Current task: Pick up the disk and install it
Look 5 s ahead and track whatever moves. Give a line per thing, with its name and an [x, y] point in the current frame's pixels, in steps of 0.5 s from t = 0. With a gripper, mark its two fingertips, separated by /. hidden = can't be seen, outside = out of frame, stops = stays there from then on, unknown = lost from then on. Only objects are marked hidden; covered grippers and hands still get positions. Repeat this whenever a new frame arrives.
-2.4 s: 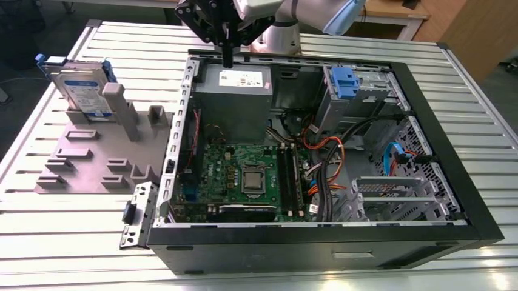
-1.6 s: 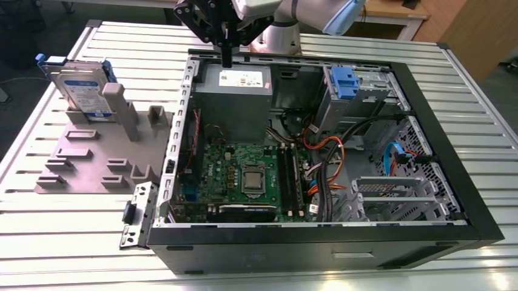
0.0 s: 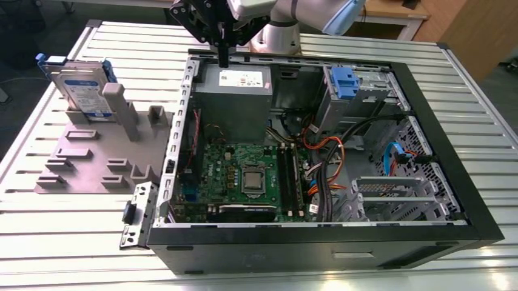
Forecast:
gripper: [227, 65]/[227, 65] [227, 65]/[226, 65] [227, 65]/[226, 65] [225, 65]/[225, 65] [222, 65]/[222, 65] [222, 65]/[222, 65] [222, 65]/[222, 65] [220, 65]/[220, 65] [217, 65]/[217, 65] stops

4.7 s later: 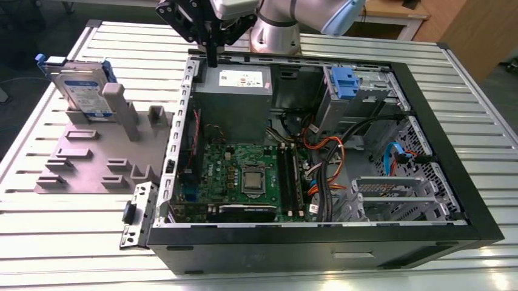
gripper: [216, 65]/[216, 65] [215, 65]/[214, 64] [214, 65]/[214, 64] [214, 64]/[214, 64] [212, 64]/[211, 64] [211, 64]/[211, 64] [209, 63]/[209, 63] [205, 63]/[205, 63] stops

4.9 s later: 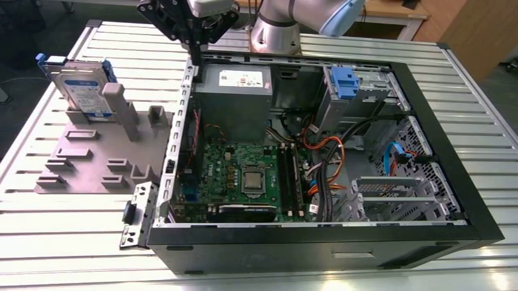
gripper: [201, 63]/[201, 63] [200, 63]/[200, 63] [200, 63]/[200, 63] [199, 63]/[199, 63] [197, 63]/[197, 63] [195, 63]/[194, 63] [194, 63]/[194, 63] [194, 62]/[193, 62] [191, 61]/[190, 61] stops

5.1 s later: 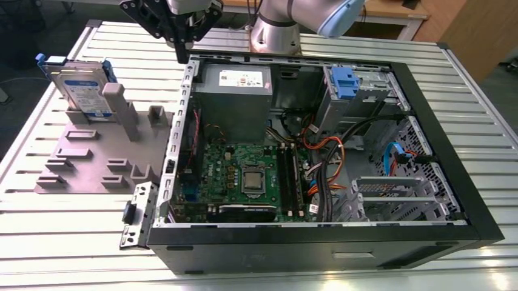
gripper: [188, 61]/[187, 61] [188, 61]/[187, 61] [185, 61]/[185, 61] [181, 61]/[180, 61] [177, 61]/[177, 61] [175, 60]/[175, 60] [174, 60]/[174, 60] [174, 60]/[174, 60] [174, 60]/[174, 60] [170, 60]/[170, 60] [165, 58]/[164, 58]

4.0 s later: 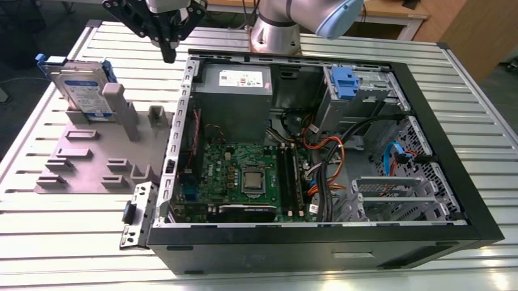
gripper: [174, 60]/[174, 60] [170, 60]/[170, 60] [165, 58]/[164, 58] [161, 57]/[160, 57] [160, 57]/[159, 57] [159, 58]/[159, 57] [159, 57]/[158, 57] [155, 57]/[155, 57] [151, 57]/[151, 57] [147, 57]/[146, 57] [139, 56]/[138, 56]

